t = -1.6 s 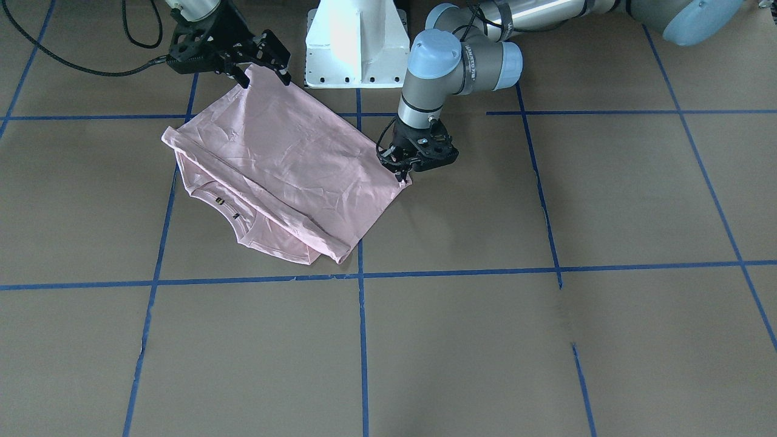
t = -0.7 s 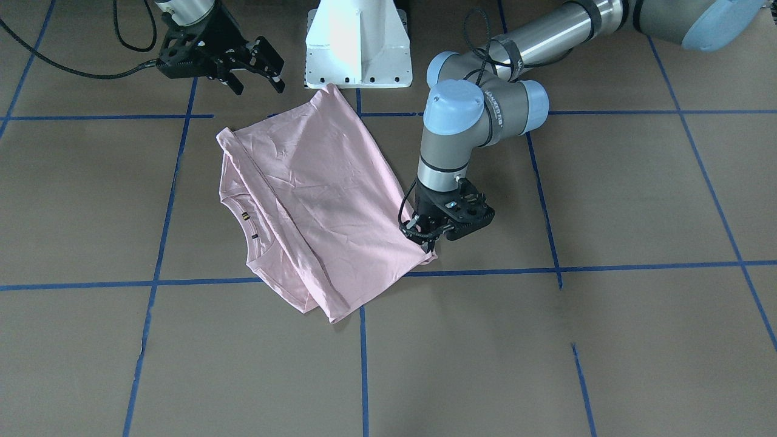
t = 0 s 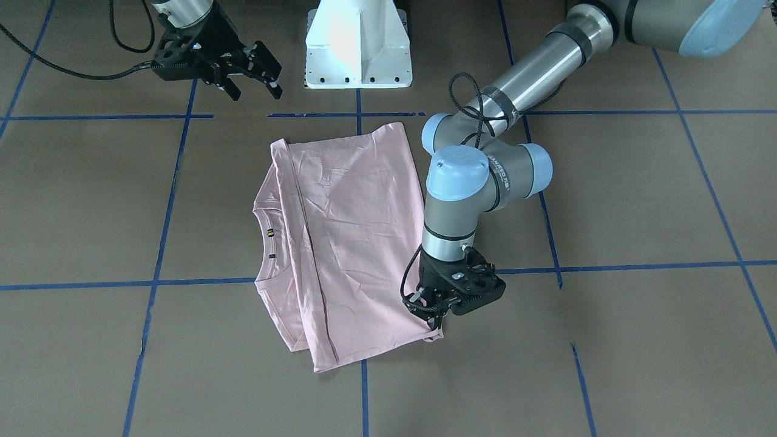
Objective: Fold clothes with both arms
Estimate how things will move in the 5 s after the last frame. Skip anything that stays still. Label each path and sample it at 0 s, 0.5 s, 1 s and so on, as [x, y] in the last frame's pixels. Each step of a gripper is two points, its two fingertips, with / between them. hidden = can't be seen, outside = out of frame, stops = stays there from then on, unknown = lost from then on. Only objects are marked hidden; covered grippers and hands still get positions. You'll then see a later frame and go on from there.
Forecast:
robot's left gripper: [434, 325]/[433, 326] [443, 346]/[433, 350] [459, 279]/[419, 291] [448, 173]/[414, 187] [428, 135]/[398, 152] [425, 134]/[397, 152] [422, 135]/[396, 151] [413, 141]/[400, 148] [404, 142]/[403, 142] stops
robot's right gripper: [279, 95]/[240, 97] [277, 109]/[239, 110] [282, 132]/[242, 132] [286, 134]/[245, 136] [291, 132]/[250, 135] [292, 132]/[251, 135] [292, 132]/[250, 135] [292, 132]/[250, 135] [293, 133]/[252, 135] [316, 153]/[280, 146] [311, 167]/[277, 155]

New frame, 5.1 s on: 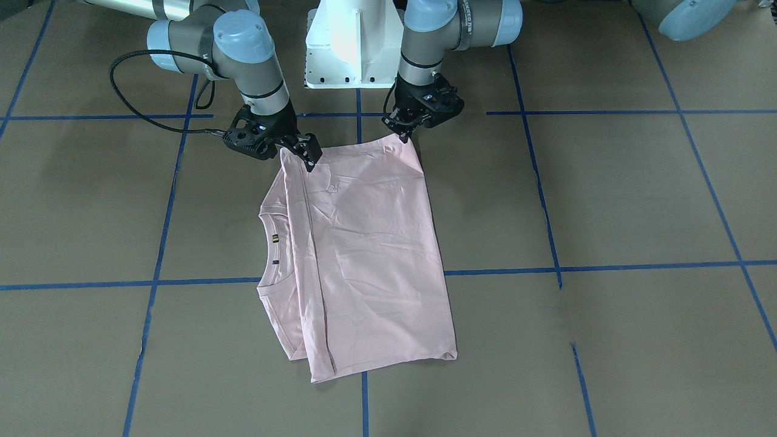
pink t-shirt: [357, 257] [357, 257] [357, 257] [357, 257] [357, 257] [358, 257] [360, 238] [361, 230] [362, 230] [363, 231] [362, 246]
robot's left gripper: [404, 142]/[403, 142] [404, 142]/[403, 142] [404, 142]/[403, 142] [404, 142]/[403, 142] [404, 142]/[404, 143] [404, 142]/[403, 142] [400, 124]/[399, 124] [407, 85]/[407, 85] [419, 106]/[418, 107] [423, 131]/[422, 131] [430, 157]/[429, 157]
robot's right gripper: [311, 168]/[276, 156] [309, 171]/[275, 159] [307, 173]/[274, 160] [303, 172]/[282, 164] [301, 168]/[298, 167] [305, 166]/[304, 165] [307, 148]/[305, 147] [309, 118]/[307, 118] [305, 134]/[303, 134] [304, 166]/[302, 166] [309, 202]/[307, 202]

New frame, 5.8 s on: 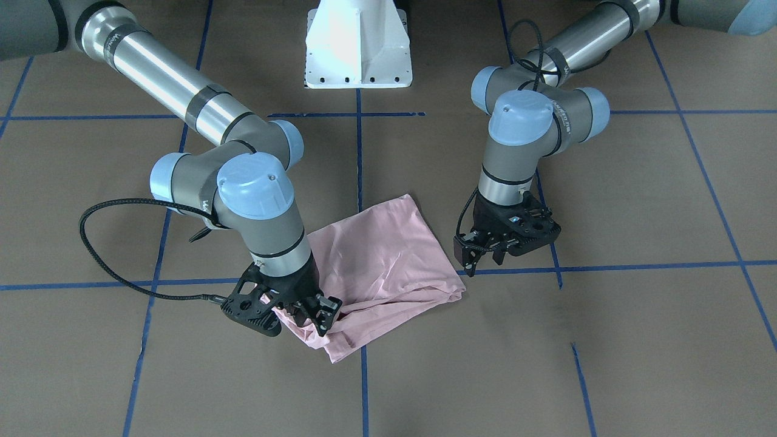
robot's left gripper: [495, 265]/[471, 274] [525, 271]/[484, 285] [630, 281]/[579, 288] outside/[771, 273] outside outside outside outside outside outside outside
robot's right gripper: [323, 331]/[306, 324] [278, 375]/[230, 358] [114, 365]/[57, 360] outside outside outside outside outside outside stops

